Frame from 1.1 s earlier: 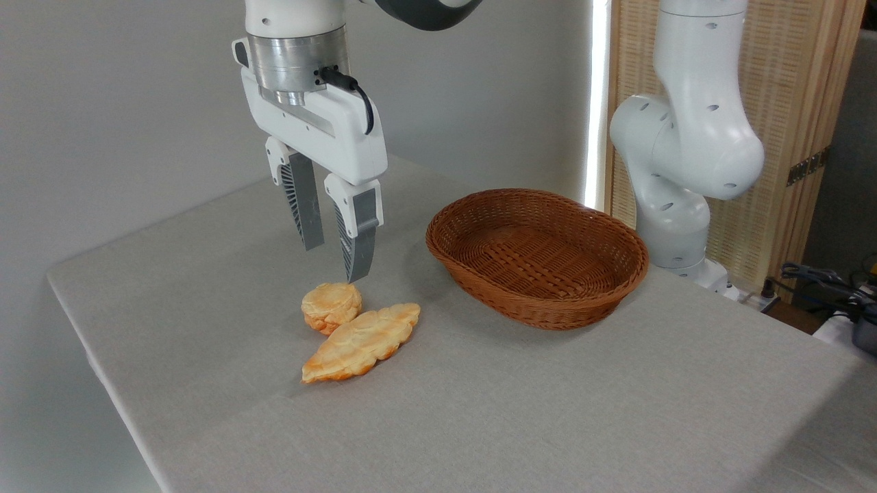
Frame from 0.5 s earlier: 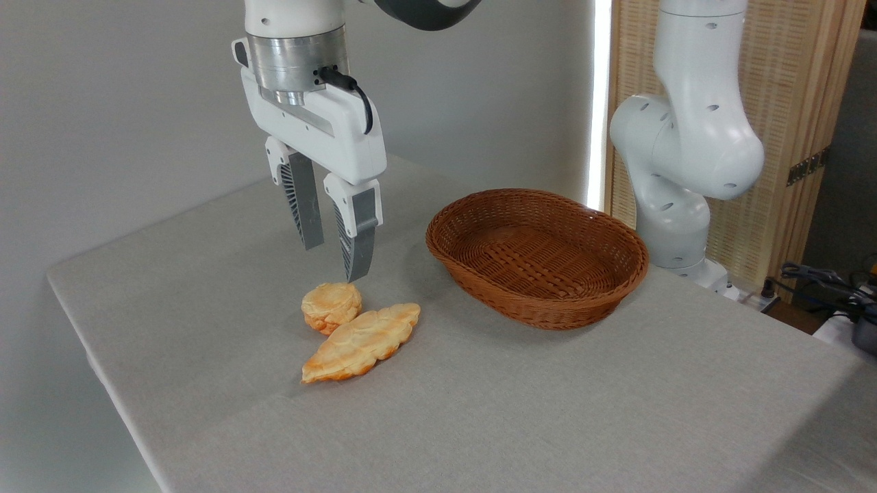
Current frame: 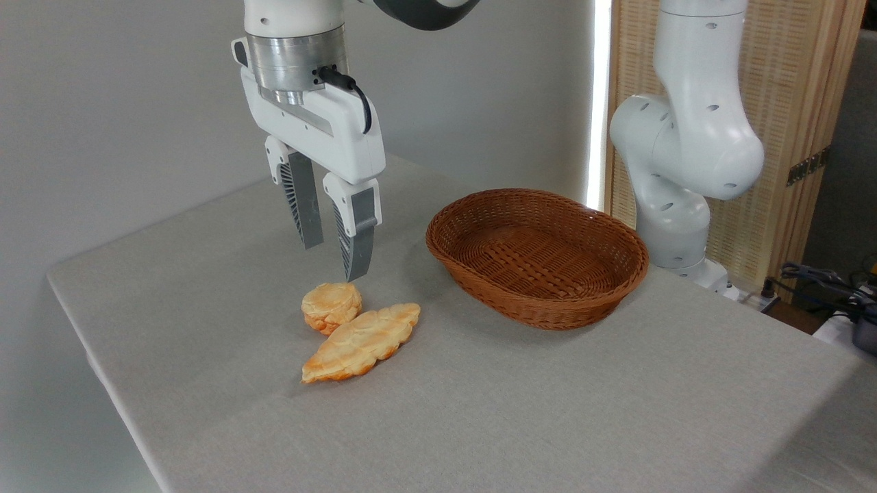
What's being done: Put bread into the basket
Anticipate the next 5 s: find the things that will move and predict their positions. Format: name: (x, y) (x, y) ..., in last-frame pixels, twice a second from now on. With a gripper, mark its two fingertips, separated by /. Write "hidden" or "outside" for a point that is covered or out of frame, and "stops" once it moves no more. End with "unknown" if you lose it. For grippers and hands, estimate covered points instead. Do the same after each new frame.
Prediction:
robot gripper: (314, 245)/(356, 278) (315, 245)/(358, 277) (317, 245)/(360, 277) (323, 244)/(366, 277) (323, 244)/(366, 277) (323, 244)/(366, 277) (323, 244)/(366, 277) (324, 243)/(365, 276) (325, 243)/(365, 274) (328, 258)/(358, 287) (323, 283)/(345, 309)

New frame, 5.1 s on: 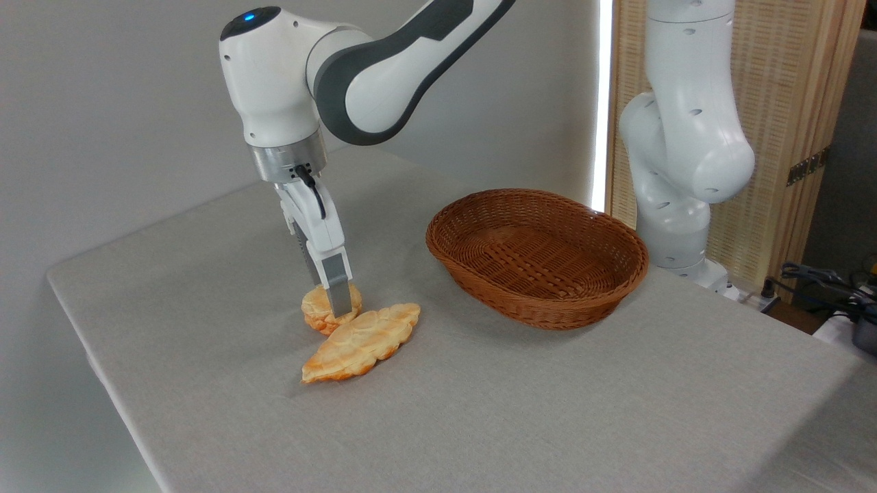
small round bread bun: (332, 308) (332, 308) (330, 307) (345, 272) (397, 230) (460, 222) (487, 234) (495, 244) (500, 249) stops
robot gripper: (322, 288)/(343, 314) (323, 296)/(340, 320) (326, 301)/(337, 316) (339, 263)/(353, 277) (388, 220)/(406, 233) (452, 216)/(471, 226) (458, 220)/(482, 233) (430, 211)/(463, 232) (387, 214)/(426, 241) (319, 234)/(361, 264) (265, 251)/(309, 282)

